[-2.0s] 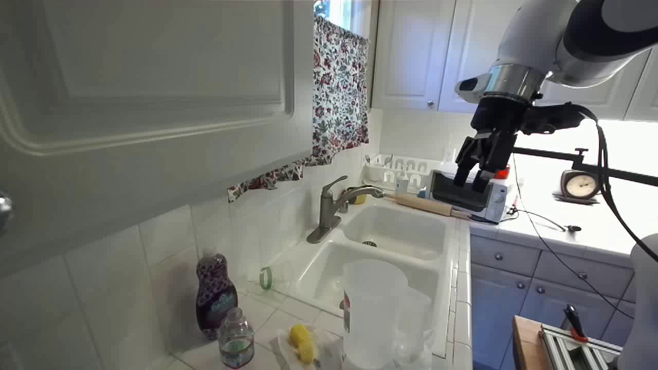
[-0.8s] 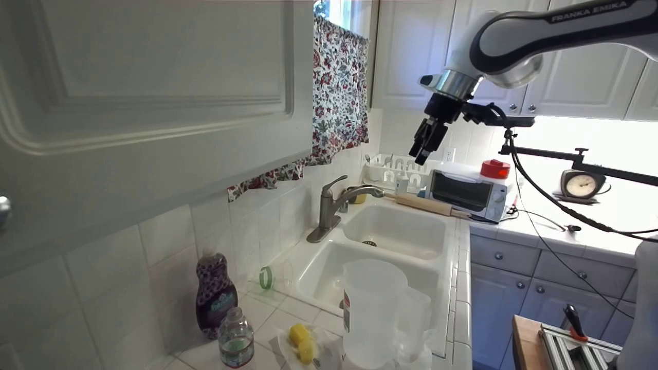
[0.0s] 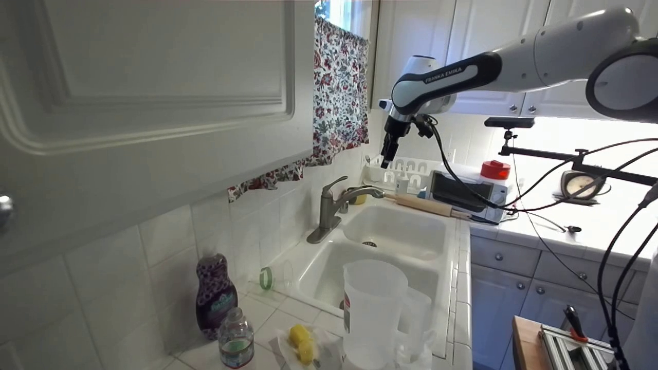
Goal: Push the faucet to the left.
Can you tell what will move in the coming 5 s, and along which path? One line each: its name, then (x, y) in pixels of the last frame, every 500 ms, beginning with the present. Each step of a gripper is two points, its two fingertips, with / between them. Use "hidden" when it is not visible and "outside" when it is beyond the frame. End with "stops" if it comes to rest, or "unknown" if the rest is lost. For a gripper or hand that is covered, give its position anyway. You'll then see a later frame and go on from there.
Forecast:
gripper: (383, 155)/(383, 167) (384, 160)/(384, 171) (388, 170)/(386, 181) (380, 173)/(379, 183) (374, 175)/(374, 186) (372, 178)/(374, 189) (369, 182)/(371, 193) (365, 188)/(367, 196) (367, 190)/(367, 195) stops

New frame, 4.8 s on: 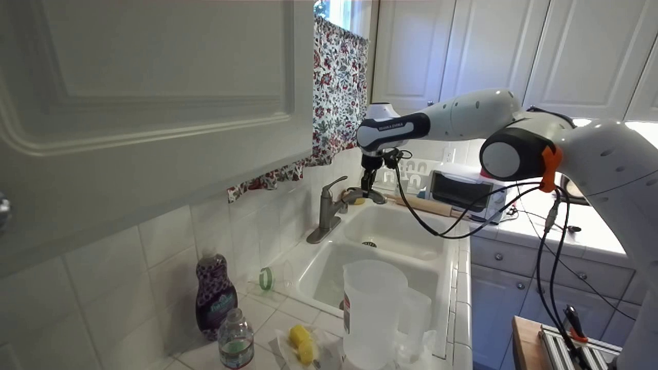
metal faucet spout: (362, 195) (360, 198) (358, 203) (356, 208) (358, 207) (365, 202) (371, 199) (369, 197) (359, 197) (353, 198) (350, 201)
gripper: (368, 193)/(366, 197) (366, 196)/(362, 200) (361, 199)/(356, 203) (361, 207)/(354, 211) (363, 206)/(355, 209) (373, 196)/(365, 199) (379, 195)/(370, 197) (375, 193)/(367, 195) (363, 195)/(355, 197) (356, 196)/(349, 197) (354, 198)/(346, 199)

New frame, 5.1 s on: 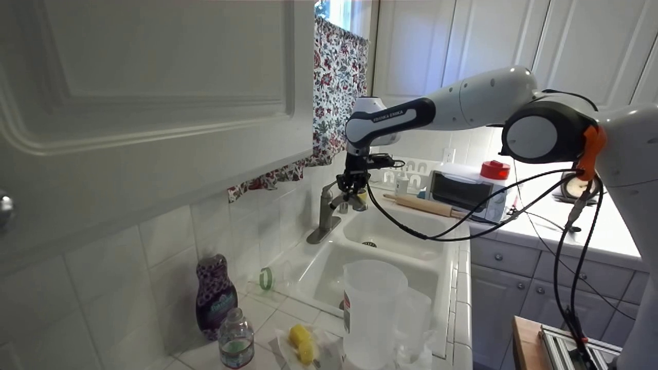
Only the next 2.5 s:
gripper: (354, 198)/(346, 200) (355, 202)/(347, 204) (354, 204)/(346, 206) (359, 196)/(342, 199) (372, 179)/(352, 182) (396, 166)/(378, 171)

